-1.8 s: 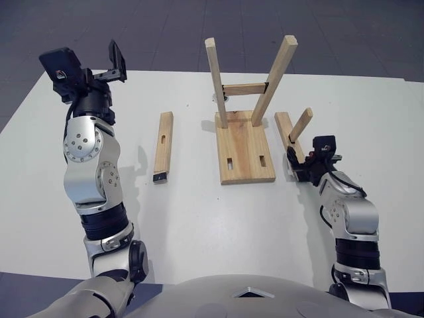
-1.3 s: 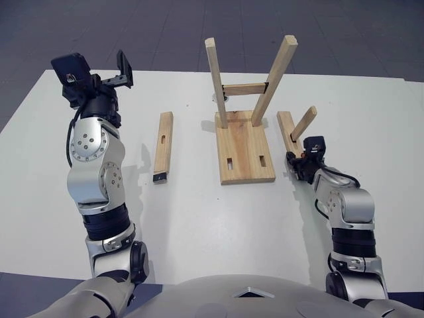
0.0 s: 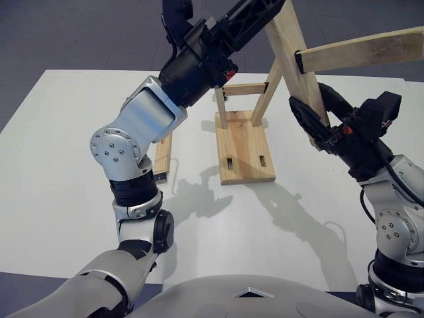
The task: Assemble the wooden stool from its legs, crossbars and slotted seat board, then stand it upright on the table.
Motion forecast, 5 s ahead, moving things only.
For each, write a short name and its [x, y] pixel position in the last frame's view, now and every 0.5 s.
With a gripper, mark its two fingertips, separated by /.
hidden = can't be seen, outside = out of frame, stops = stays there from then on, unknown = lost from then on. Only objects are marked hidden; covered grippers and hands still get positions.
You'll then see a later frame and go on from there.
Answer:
wooden stool seat with two legs: [247, 122] [247, 122] [247, 122] [247, 122] [247, 122] [247, 122] [247, 121] [244, 115] [243, 112] [243, 112] [239, 112]
wooden leg with crossbar: [321, 58] [289, 74] [277, 81] [259, 81] [213, 71] [201, 86] [209, 109] [197, 101] [196, 111] [205, 113] [208, 117]
left gripper: [273, 0]/[291, 0] [260, 14]/[279, 5] [243, 34]/[259, 26] [223, 41]/[237, 34] [174, 36]/[189, 30] [167, 55]/[180, 50] [179, 82]/[191, 78] [162, 76]/[174, 71] [163, 86]/[175, 82] [172, 86]/[188, 84] [179, 91]/[196, 91]
right gripper: [290, 97]/[317, 83] [270, 117]/[294, 101] [262, 119]/[286, 103] [259, 126]/[280, 110] [265, 162]/[281, 139] [263, 181]/[278, 155] [255, 185]/[271, 160] [243, 175]/[264, 154] [238, 170]/[261, 152] [236, 167]/[259, 150] [242, 143]/[271, 128]

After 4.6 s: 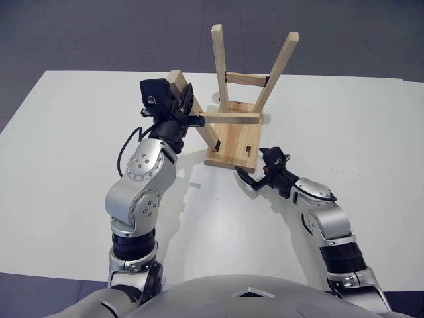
slotted wooden leg: hidden [161, 148] [161, 148] [162, 148] [162, 148] [163, 147] [164, 146] [164, 145] [129, 66] [144, 17] [196, 18]
left gripper: [174, 85]/[191, 83] [181, 93]/[197, 93] [184, 92]/[201, 92] [167, 110]/[190, 111] [151, 129]/[180, 131] [134, 147]/[169, 150] [144, 151]/[175, 157] [152, 151]/[166, 156] [112, 77]/[139, 84] [121, 32]/[154, 45] [168, 36]/[197, 56]
right gripper: [235, 166]/[259, 149] [244, 137]/[274, 123] [240, 145]/[268, 132] [251, 138]/[282, 127] [261, 132]/[295, 123] [272, 125]/[308, 119] [282, 111]/[321, 107] [289, 100]/[329, 99] [290, 39]/[340, 39] [278, 0]/[325, 0] [262, 0]/[291, 0]

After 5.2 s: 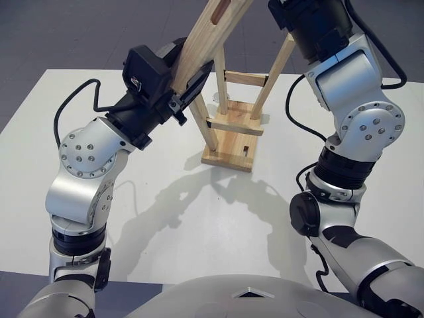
wooden stool seat with two legs: [240, 111] [240, 111] [242, 111] [246, 109] [246, 109] [246, 109] [248, 109] [249, 109] [247, 109] stops
wooden leg with crossbar: [211, 117] [211, 117] [213, 117] [225, 117] [223, 116] [223, 116] [236, 119] [252, 123] [247, 123] [242, 122] [242, 122]
slotted wooden leg: [217, 19] [217, 28] [233, 29] [321, 18] [339, 83] [306, 113] [309, 113] [319, 109] [316, 109] [315, 110] [311, 109]
left gripper: [186, 38]/[214, 60] [188, 41]/[214, 65] [181, 37]/[212, 64] [127, 17]/[179, 35] [69, 48]/[115, 34] [63, 63]/[107, 46] [70, 63]/[113, 47] [83, 60]/[127, 46] [106, 54]/[154, 43] [101, 51]/[151, 40] [103, 46]/[155, 36]
right gripper: [255, 0]/[278, 0] [250, 0]/[270, 0] [245, 0]/[264, 0] outside [373, 51]/[381, 55] [331, 80]/[344, 86] [333, 81]/[346, 87] [342, 75]/[354, 82] [338, 75]/[352, 81] [338, 77]/[351, 83] [330, 74]/[344, 79]

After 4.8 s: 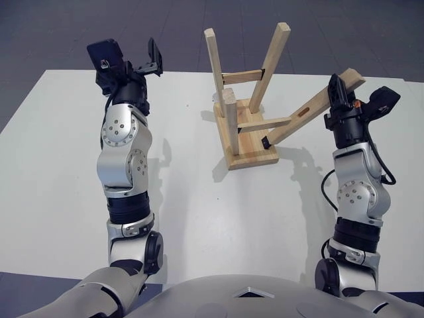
wooden stool seat with two legs: [246, 109] [244, 110] [241, 109] [239, 109] [237, 110] [236, 111] [235, 111] [235, 111] [235, 110] [233, 106] [235, 105]
wooden leg with crossbar: [243, 122] [239, 121] [235, 120] [234, 120] [232, 120] [232, 120] [232, 120] [232, 120] [234, 120] [242, 118] [244, 117]
slotted wooden leg: [313, 109] [306, 109] [300, 108] [295, 106] [290, 106] [286, 109] [285, 110] [283, 111] [283, 108] [289, 101] [292, 100]
left gripper: [100, 48]/[152, 37] [106, 46]/[159, 37] [114, 41]/[169, 33] [123, 37]/[179, 32] [160, 27]/[214, 43] [229, 26]/[266, 74] [261, 62]/[275, 108] [263, 99]/[266, 133] [274, 70]/[287, 116] outside [68, 65]/[120, 56]
right gripper: [334, 74]/[348, 79] [324, 75]/[339, 80] [315, 74]/[330, 79] [306, 72]/[322, 76] [297, 74]/[313, 77] [290, 80]/[306, 83] [288, 82]/[305, 85] [286, 85]/[302, 87] [281, 94]/[298, 95] [265, 142]/[283, 136] [368, 81]/[390, 76]

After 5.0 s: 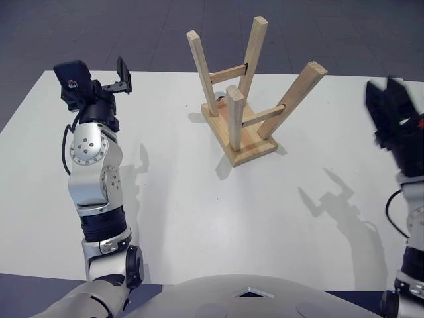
wooden stool seat with two legs: [235, 105] [235, 105] [238, 107] [239, 108] [240, 109] [241, 111] [244, 109] [251, 108] [250, 109] [244, 114] [244, 114]
wooden leg with crossbar: [244, 117] [243, 117] [234, 119] [232, 120] [230, 121] [229, 123] [230, 123] [229, 115] [225, 113] [185, 101] [185, 101]
slotted wooden leg: [292, 100] [292, 101] [290, 109] [288, 112] [287, 115] [286, 118] [290, 119] [288, 120] [283, 122] [221, 133] [221, 133]
left gripper: [68, 65]/[120, 56] [101, 85]/[147, 95] [133, 93]/[176, 107] [121, 98]/[164, 105] [108, 102]/[152, 102] [95, 106]/[140, 99] [49, 110]/[94, 93] [54, 113]/[99, 97] [0, 72]/[34, 49] [0, 76]/[18, 52] [0, 56]/[48, 36]
right gripper: [368, 81]/[390, 76] [307, 72]/[345, 66] [274, 81]/[310, 79] [295, 62]/[334, 67] [316, 43]/[358, 55] [337, 24]/[382, 42] [288, 32]/[335, 37] outside [284, 89]/[329, 66] [342, 0]/[401, 0] [295, 60]/[341, 43]

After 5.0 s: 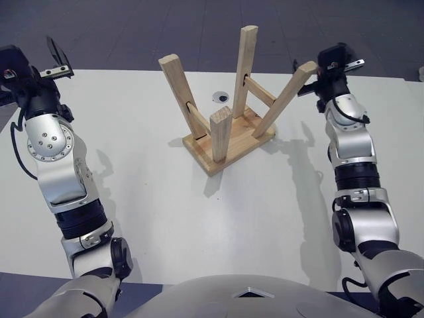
wooden stool seat with two legs: [244, 114] [233, 118] [229, 120] [226, 123] [224, 129] [222, 141] [221, 153] [221, 159] [225, 155] stops
wooden leg with crossbar: [185, 101] [167, 94] [167, 94] [167, 95] [170, 101] [176, 116] [182, 132] [188, 139] [194, 135] stops
slotted wooden leg: [221, 133] [186, 136] [177, 136] [168, 135] [164, 132] [169, 125] [173, 118] [179, 111] [186, 106] stops
left gripper: [0, 56]/[48, 36] [0, 66]/[47, 49] [53, 83]/[91, 79] [106, 100]/[134, 109] [144, 109]/[164, 122] [160, 103]/[174, 110] [176, 98]/[184, 97] [173, 93]/[179, 82] [136, 99]/[149, 93] [107, 136]/[122, 160] [137, 137]/[154, 162]
right gripper: [295, 60]/[341, 43] [286, 74]/[330, 56] [278, 95]/[311, 73] [270, 116]/[292, 89] [263, 123]/[276, 98] [256, 109]/[266, 96] [249, 94]/[256, 93] [250, 84]/[257, 95] [280, 97]/[289, 105] [324, 131]/[335, 106] [270, 197]/[272, 167]

